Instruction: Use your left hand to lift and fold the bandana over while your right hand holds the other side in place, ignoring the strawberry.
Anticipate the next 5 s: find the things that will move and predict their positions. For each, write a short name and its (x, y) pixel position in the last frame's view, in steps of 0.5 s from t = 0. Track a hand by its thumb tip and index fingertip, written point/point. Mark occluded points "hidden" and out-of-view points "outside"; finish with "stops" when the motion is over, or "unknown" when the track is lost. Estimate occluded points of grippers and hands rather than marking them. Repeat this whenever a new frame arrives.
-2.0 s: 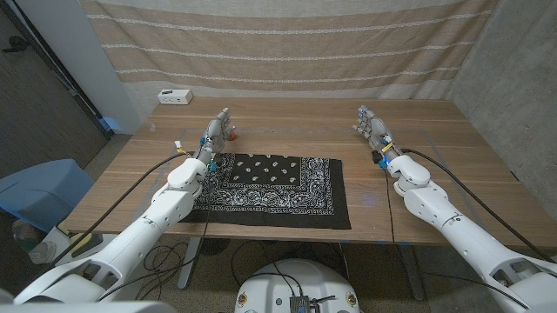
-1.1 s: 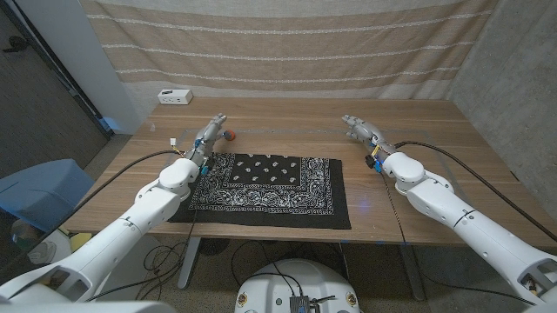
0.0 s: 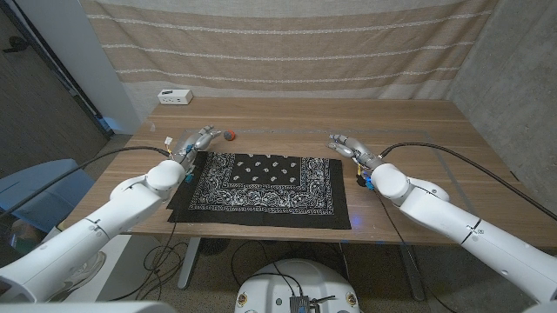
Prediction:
black paisley bandana: (264, 190) (264, 190) (264, 190) (264, 190) (264, 190) (264, 190) (264, 190) (264, 190) (267, 189) (270, 187) (280, 185)
left robot hand: (221, 132)/(213, 127) (218, 138)/(211, 131) (214, 142)/(208, 133) (211, 146)/(205, 135) (207, 149)/(202, 137) (207, 153)/(202, 143) (211, 157)/(206, 152) (215, 157)/(211, 155) (223, 149)/(221, 146) (240, 143)/(239, 140) (263, 137)/(265, 134)
right robot hand: (329, 145)/(330, 136) (324, 158)/(323, 148) (322, 166)/(322, 155) (321, 172)/(323, 160) (321, 177)/(324, 165) (321, 179)/(323, 168) (322, 180)/(322, 169) (325, 181)/(324, 169) stops

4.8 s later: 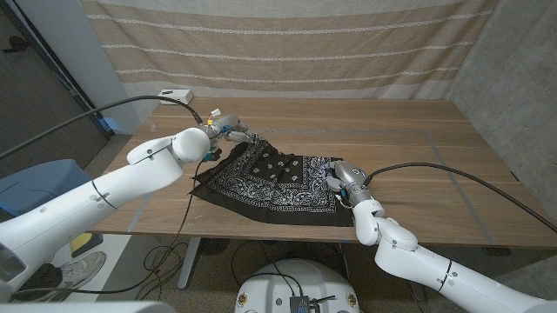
black paisley bandana: (275, 185) (288, 184) (299, 183) (309, 184) (314, 186) (318, 189) (320, 191) stops
left robot hand: (254, 141)/(256, 137) (277, 132)/(280, 129) (298, 128)/(301, 124) (315, 131)/(317, 127) (329, 138)/(331, 135) (339, 147)/(342, 143) (344, 156)/(349, 153) (343, 160)/(349, 154) (346, 156)/(359, 145) (356, 151)/(368, 129) (352, 140)/(357, 118)
right robot hand: (327, 178)/(326, 167) (330, 179)/(327, 167) (332, 180)/(329, 168) (336, 180)/(333, 169) (340, 181)/(337, 169) (342, 181)/(340, 169) (344, 181)/(342, 169) (345, 181)/(344, 170) (342, 176)/(342, 156) (345, 169)/(356, 146) (351, 163)/(361, 143)

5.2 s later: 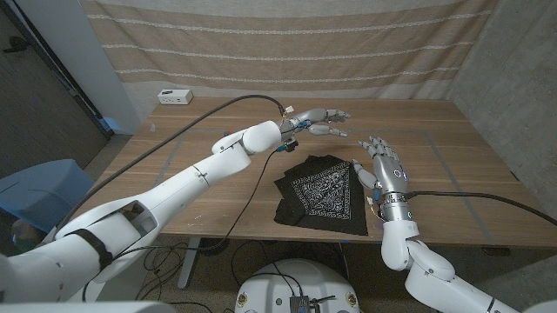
left robot hand: (347, 135)/(350, 116) (327, 139)/(323, 123) (307, 146)/(298, 133) (299, 154)/(285, 141) (295, 160)/(282, 146) (295, 165)/(284, 150) (300, 170)/(292, 156) (305, 170)/(298, 160) (306, 170)/(300, 162) (301, 171)/(298, 161) (307, 166)/(308, 157)
right robot hand: (353, 161)/(360, 143) (346, 161)/(349, 145) (339, 168)/(335, 160) (332, 176)/(326, 170) (329, 180)/(322, 174) (330, 182)/(324, 176) stops

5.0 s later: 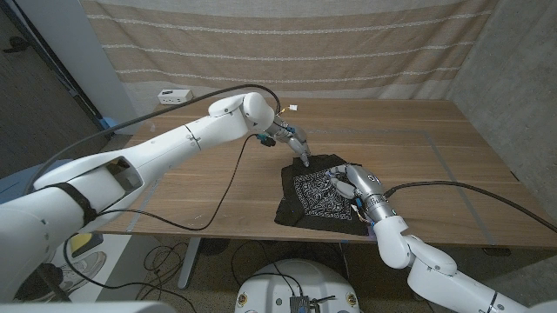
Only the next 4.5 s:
black paisley bandana: (323, 195) (325, 196) (326, 196) (327, 196) (328, 196) (334, 199) stops
left robot hand: (307, 166)/(308, 157) (326, 163)/(328, 155) (339, 166)/(345, 159) (351, 176)/(362, 174) (363, 186)/(374, 185) (375, 191)/(389, 190) (357, 173)/(367, 167) (336, 139)/(345, 131) (316, 121)/(321, 106) (293, 108)/(297, 91)
right robot hand: (332, 179)/(327, 173) (335, 175)/(331, 167) (346, 166)/(344, 156) (365, 158)/(368, 148) (384, 151)/(388, 142) (390, 146)/(395, 137) (388, 139)/(392, 129) (382, 132)/(386, 123) (376, 125)/(379, 116) (374, 119)/(376, 112)

